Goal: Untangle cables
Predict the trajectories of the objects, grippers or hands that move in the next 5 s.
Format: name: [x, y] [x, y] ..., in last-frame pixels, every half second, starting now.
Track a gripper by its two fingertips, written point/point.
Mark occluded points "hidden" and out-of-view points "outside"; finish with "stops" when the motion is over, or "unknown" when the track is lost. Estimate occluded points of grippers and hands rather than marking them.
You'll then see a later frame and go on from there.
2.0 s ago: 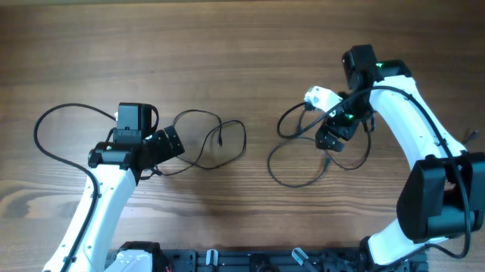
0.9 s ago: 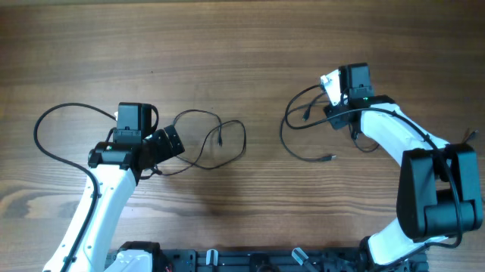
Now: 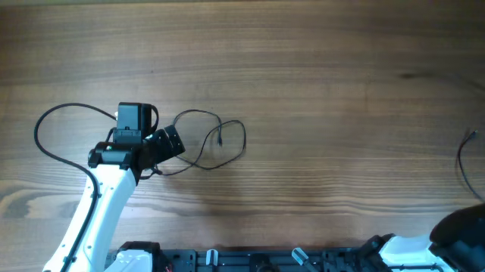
thin black cable: [205, 144] [205, 144] [205, 144] [205, 144] [205, 144] [205, 144] [205, 144] [205, 144] [205, 144] [205, 144] [222, 121]
black cable with small plug: [469, 162] [469, 162] [468, 161] [470, 155] [481, 128] [482, 97] [480, 100] stops
robot's left gripper: [142, 156]/[176, 141] [147, 156]/[181, 142] [147, 157]/[181, 143] [147, 156]/[181, 141] [147, 155]/[181, 140] [147, 158]/[181, 143] [147, 161]/[181, 144] [148, 134]/[176, 113] [80, 155]/[93, 125] [87, 156]/[100, 127] [88, 158]/[101, 128]
robot's right gripper: outside outside [482, 161]/[474, 198] [463, 180]/[463, 182] outside outside [432, 81]/[448, 114] [266, 132]/[285, 107] [199, 165]/[203, 131] [183, 191]/[181, 159] [186, 171]/[186, 171]

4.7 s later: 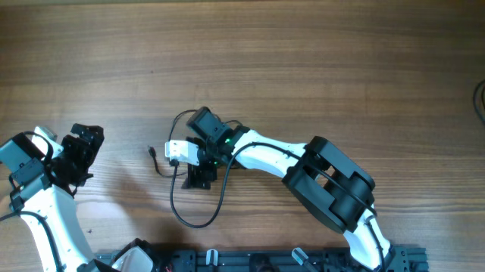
thin black cable: [205, 144] [233, 107] [451, 76] hidden hidden hidden hidden hidden hidden hidden hidden
robot's left gripper: [88, 157]/[101, 128] [88, 158]/[102, 128] [111, 149]/[129, 123] [217, 141]/[246, 142] [230, 149]/[256, 153] [229, 136]/[258, 141] [204, 145]/[238, 151] [166, 160]/[204, 172] [163, 160]/[202, 171] stops
robot's right gripper: [183, 187]/[183, 161] [194, 151]/[194, 151] [448, 27]/[449, 27] outside outside/[481, 180] [452, 30]/[458, 61] [336, 114]/[374, 105] [375, 249]/[436, 222] outside/[483, 261] [371, 174]/[443, 156] [354, 137]/[400, 127]

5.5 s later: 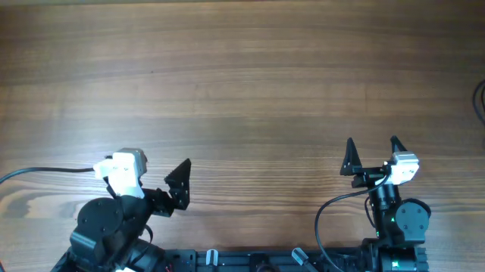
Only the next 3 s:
robot's left gripper: [146, 156]/[188, 160] [152, 146]/[193, 152] [152, 119]/[188, 125] [114, 135]/[152, 133] [128, 143]/[163, 138] [129, 146]/[165, 141] [129, 146]/[166, 142]

